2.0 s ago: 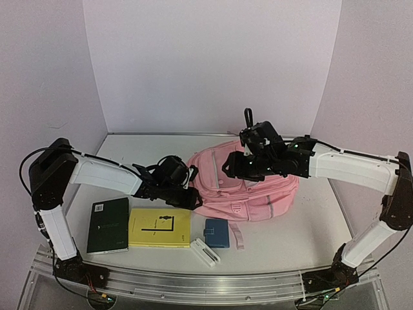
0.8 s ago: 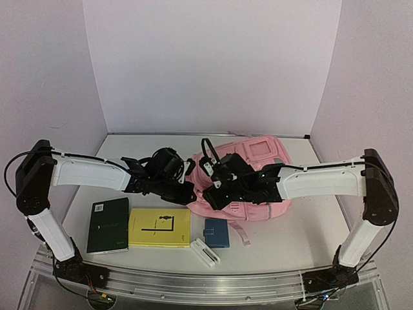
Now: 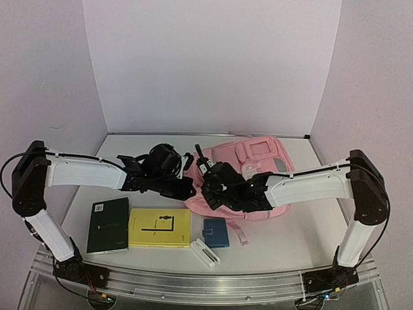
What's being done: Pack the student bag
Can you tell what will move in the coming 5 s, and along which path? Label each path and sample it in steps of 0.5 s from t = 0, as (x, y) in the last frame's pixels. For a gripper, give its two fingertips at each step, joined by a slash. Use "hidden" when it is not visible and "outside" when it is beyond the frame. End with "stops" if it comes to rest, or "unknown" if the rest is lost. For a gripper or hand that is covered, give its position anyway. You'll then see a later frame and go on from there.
pink backpack: (240, 181) (234, 180) (229, 182) (226, 183) (224, 183) (224, 183) (225, 183) (231, 182) (234, 183) (237, 184) (239, 185)
robot's left gripper: (194, 194)/(195, 194) (184, 187)/(185, 187) (184, 181)/(185, 181) (186, 184)/(187, 184) (183, 186)/(184, 186) (178, 180)/(179, 180) (172, 163)/(173, 163) (184, 158)/(184, 158) (159, 157)/(170, 154) (166, 173)/(180, 165) (173, 182)/(182, 178)
robot's right gripper: (211, 186)/(213, 186) (226, 179)/(226, 179) (208, 183)/(229, 172) (196, 187)/(214, 174) (196, 185)/(203, 179) (198, 184)/(199, 184) (204, 185)/(204, 185) (208, 183)/(209, 183) (202, 185)/(218, 177) (191, 190)/(216, 177) (192, 193)/(216, 180)

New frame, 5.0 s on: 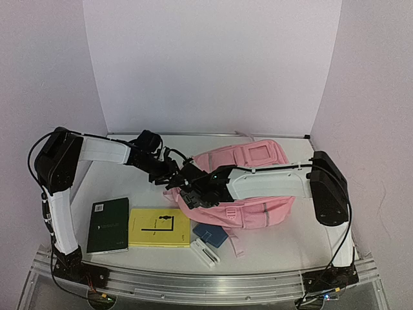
pink backpack: (239, 185) (238, 179) (237, 173) (231, 169) (230, 168) (231, 170) stops
dark green book: (109, 225) (109, 225) (109, 225) (109, 225) (109, 225) (109, 225) (109, 225) (109, 225) (113, 225) (123, 229) (130, 231)
robot's left gripper: (172, 182)/(183, 177) (181, 178)/(182, 177) (181, 173)/(182, 173) (170, 170)/(171, 169) (172, 164)/(173, 163) (149, 164)/(167, 158) (96, 197)/(114, 182) (83, 220)/(98, 202) (94, 219)/(108, 199) (107, 219)/(120, 199) (114, 221)/(127, 201)
robot's right gripper: (192, 193)/(215, 180) (204, 182)/(212, 178) (229, 147)/(232, 147) (264, 129)/(266, 129) (264, 134)/(265, 134) (239, 142)/(259, 145) (181, 177)/(204, 178) (143, 206)/(165, 205) (140, 216)/(161, 215) (140, 224)/(157, 226) (142, 221)/(154, 227)

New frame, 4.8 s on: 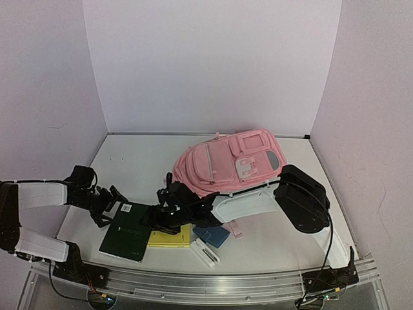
dark green book: (129, 232) (130, 231) (132, 229) (136, 226) (144, 219) (149, 209) (148, 194) (149, 193) (148, 193) (183, 143) (177, 144)
robot's left gripper: (114, 220)/(127, 201) (114, 220)/(127, 201) (111, 222)/(127, 204) (121, 221)/(130, 208) (129, 213)/(130, 209) (130, 192)/(131, 190) (129, 185)/(130, 183) (130, 184)/(131, 181) (130, 183)/(134, 172) (131, 154)/(137, 140) (148, 151)/(151, 141)
robot's right gripper: (141, 223)/(156, 228) (144, 218)/(154, 225) (147, 216)/(157, 223) (151, 212)/(161, 219) (156, 207)/(166, 214) (164, 205)/(183, 208) (152, 212)/(176, 192) (147, 221)/(163, 197) (157, 203)/(159, 201) (200, 138)/(202, 137) (199, 143)/(200, 143)

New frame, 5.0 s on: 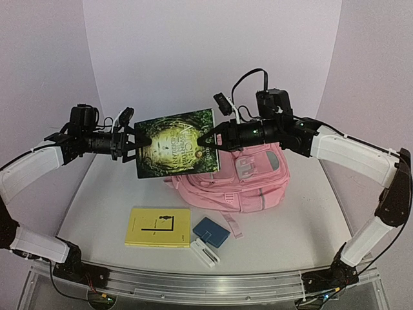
dark green book: (177, 143) (175, 146) (173, 149) (146, 157) (132, 163) (140, 166) (160, 165) (189, 162) (221, 161) (226, 167) (227, 168)
robot's left gripper: (148, 151)/(151, 142) (149, 146)/(149, 141) (145, 142)/(145, 141) (122, 151)/(123, 149) (115, 165)/(116, 162) (117, 165)/(118, 162) (136, 160)/(137, 158) (163, 157)/(164, 155) (203, 158)/(204, 156) (205, 168)/(213, 161) (195, 169)/(206, 163)
robot's right gripper: (200, 142)/(201, 142) (198, 144)/(199, 145) (198, 138)/(203, 144) (205, 149)/(228, 147) (191, 174)/(212, 165) (207, 172)/(208, 171) (223, 138)/(224, 138) (218, 144)/(219, 144) stops

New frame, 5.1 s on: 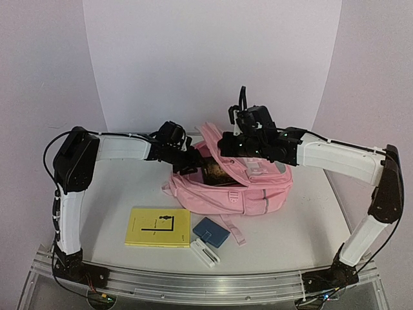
pink backpack: (231, 175) (231, 175) (233, 175) (240, 175) (247, 173) stops
dark green book: (227, 169) (241, 169) (247, 169) (248, 170) hidden hidden hidden hidden hidden hidden hidden
yellow book: (159, 227) (159, 227) (159, 227) (159, 227) (159, 227) (159, 227) (158, 227) (156, 227) (163, 221) (179, 228) (183, 230)
robot's left gripper: (197, 171)/(207, 165) (216, 173)/(220, 171) (213, 175)/(222, 173) (166, 166)/(182, 159) (125, 209)/(145, 198) (119, 227)/(139, 214) (124, 229)/(142, 217) (126, 228)/(139, 219) (136, 224)/(146, 216) (152, 224)/(163, 218) (157, 223)/(167, 217)
robot's right gripper: (220, 144)/(221, 144) (220, 144)/(221, 144) (224, 146)/(224, 146) (238, 144)/(239, 144) (210, 155)/(235, 155) (187, 200)/(203, 203) (180, 219)/(193, 221) (178, 218)/(187, 220) (182, 205)/(190, 208) (204, 225)/(213, 227) (207, 226)/(219, 230)

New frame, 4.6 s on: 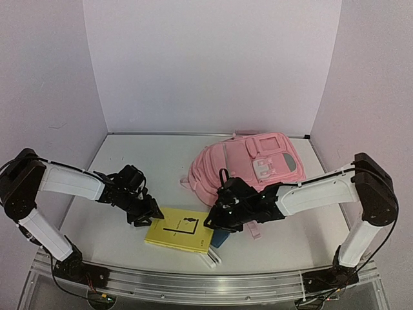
yellow book: (181, 229) (184, 230) (187, 230) (188, 231) (192, 216) (197, 197) (195, 166) (189, 171) (169, 176) (152, 181) (156, 183)
robot's left gripper: (153, 224)/(164, 218) (158, 223)/(168, 217) (159, 224)/(169, 218) (159, 224)/(169, 218) (157, 224)/(169, 217) (149, 202)/(166, 190) (161, 182)/(171, 171) (162, 166)/(162, 165) (140, 174)/(142, 171) (132, 178)/(134, 176) (135, 183)/(136, 181)
robot's right gripper: (204, 225)/(214, 227) (207, 226)/(219, 230) (213, 227)/(225, 233) (209, 229)/(220, 234) (210, 222)/(213, 224) (223, 186)/(225, 188) (226, 156)/(226, 158) (227, 155)/(227, 157) (228, 153)/(247, 161) (211, 170)/(236, 164) (215, 178)/(236, 172)

